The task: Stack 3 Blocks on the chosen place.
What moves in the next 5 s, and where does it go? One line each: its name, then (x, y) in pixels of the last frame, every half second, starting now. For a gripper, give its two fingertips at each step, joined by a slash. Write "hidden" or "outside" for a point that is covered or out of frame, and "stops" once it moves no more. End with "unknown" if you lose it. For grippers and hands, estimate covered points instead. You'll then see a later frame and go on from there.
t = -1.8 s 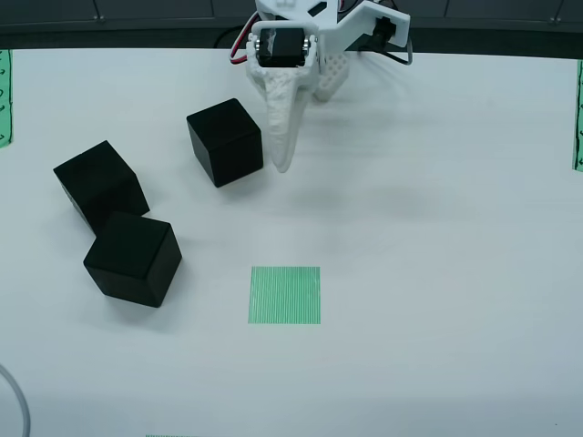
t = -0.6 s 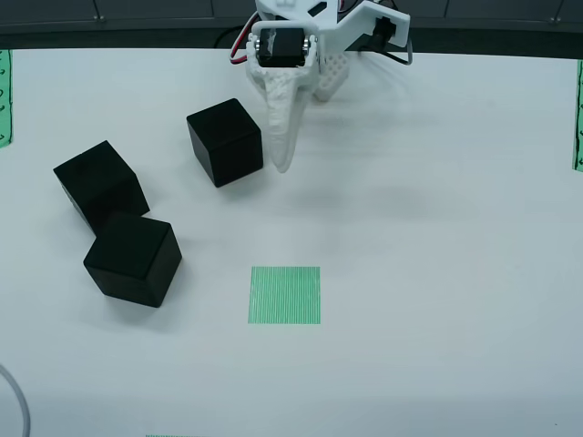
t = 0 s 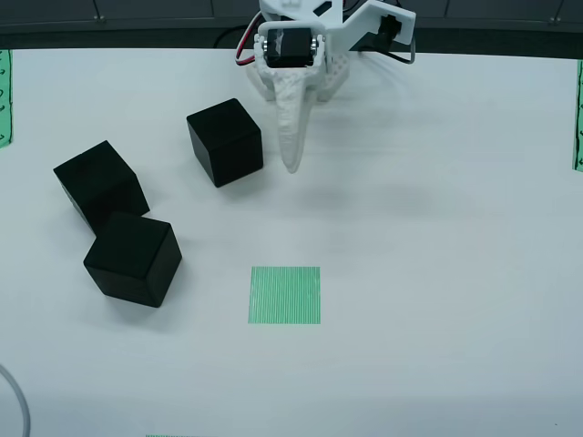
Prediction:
black cube: (225, 142) (225, 142) (225, 142) (225, 142) (225, 142) (225, 142) (225, 142) (226, 144) (228, 151) (238, 161) (255, 171)
white robot gripper: (291, 169)/(292, 172) (255, 153)/(256, 154) (227, 140)/(229, 139) (209, 129)/(210, 127) (209, 127)/(199, 114) (223, 132)/(189, 101) (245, 135)/(195, 102) (260, 148)/(207, 115) (256, 161)/(210, 125) (258, 172)/(221, 134) (271, 184)/(243, 144)

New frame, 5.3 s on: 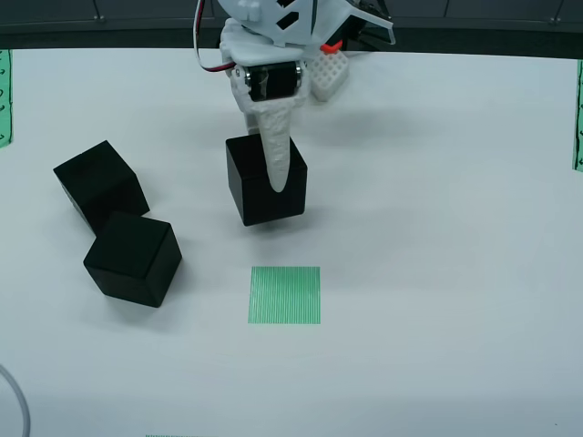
black cube: (266, 178) (279, 222) (277, 260) (276, 269) (275, 277) (274, 284) stops
white robot gripper: (279, 191)/(256, 149) (285, 237)/(272, 190) (277, 282)/(276, 231) (278, 291)/(277, 237) (278, 300)/(277, 243) (279, 306)/(278, 248) (279, 302)/(277, 249) (279, 298)/(277, 250) (270, 282)/(266, 239) (227, 220)/(212, 180) (164, 168)/(141, 129)

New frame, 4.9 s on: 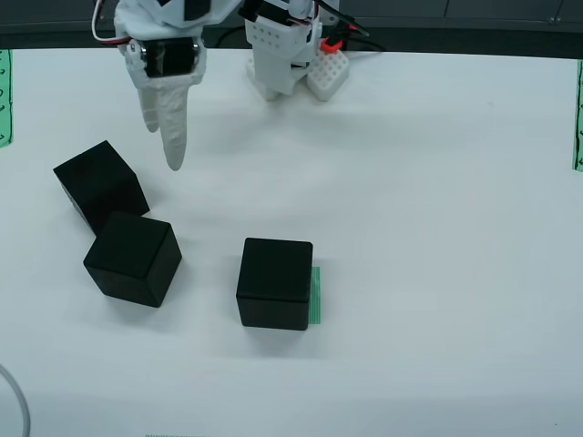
black cube: (102, 188) (102, 188) (102, 189) (100, 193) (99, 196) (99, 196) (99, 196) (99, 193) (116, 180) (166, 177) (229, 207)
white robot gripper: (175, 169)/(153, 131) (129, 168)/(102, 126) (113, 179)/(88, 137) (103, 183)/(79, 140) (97, 188)/(73, 144) (105, 195)/(77, 151) (112, 203)/(81, 160) (115, 208)/(85, 166) (134, 194)/(102, 152) (185, 191)/(155, 147) (239, 226)/(227, 177)

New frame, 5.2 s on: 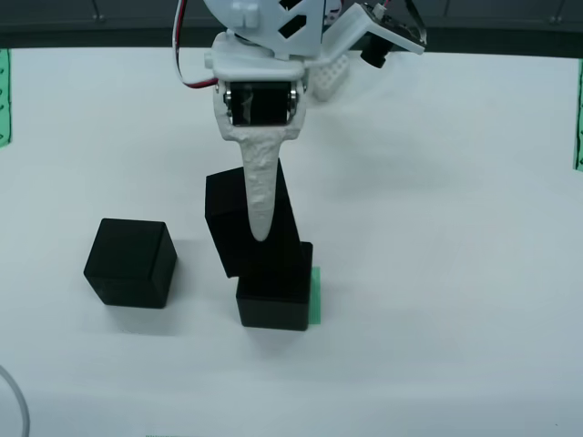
black cube: (254, 219) (272, 236) (267, 233) (263, 232) (260, 232) (259, 233) (260, 236) (259, 245) stops
white robot gripper: (261, 239)/(256, 188) (281, 256)/(279, 203) (274, 255)/(272, 202) (271, 256)/(268, 203) (269, 256)/(266, 203) (272, 262)/(268, 206) (274, 268)/(268, 208) (275, 271)/(268, 208) (218, 270)/(217, 205) (160, 269)/(167, 202) (103, 268)/(117, 199)

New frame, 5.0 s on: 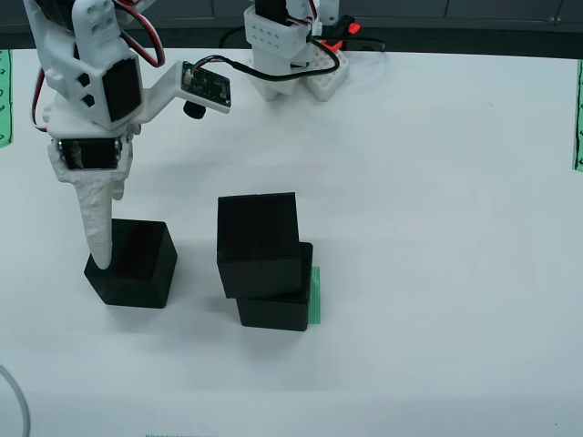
black cube: (131, 263) (130, 260) (130, 256) (129, 248) (114, 205) (126, 148) (189, 140) (234, 167) (242, 188) (240, 188) (235, 186)
white robot gripper: (103, 268)/(117, 199) (111, 273)/(123, 209) (118, 278)/(129, 219) (123, 275)/(129, 218) (116, 220)/(107, 171) (162, 144)/(106, 111) (251, 129)/(155, 103) (298, 157)/(194, 134) (304, 179)/(204, 157) (301, 181)/(201, 158) (297, 179)/(197, 157)

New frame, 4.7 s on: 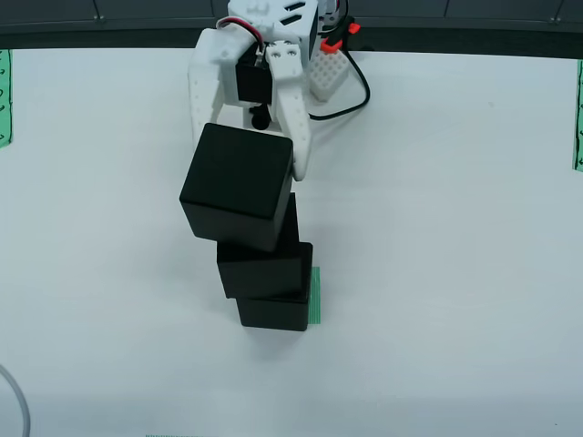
white robot gripper: (299, 179)/(200, 157) (295, 179)/(196, 157) (291, 177)/(192, 158) (298, 169)/(191, 152) (291, 151)/(206, 142) (274, 124)/(232, 130) (262, 111)/(255, 126) (266, 151)/(271, 157) (272, 163)/(276, 167) (279, 165)/(281, 168) (289, 167)/(291, 170)

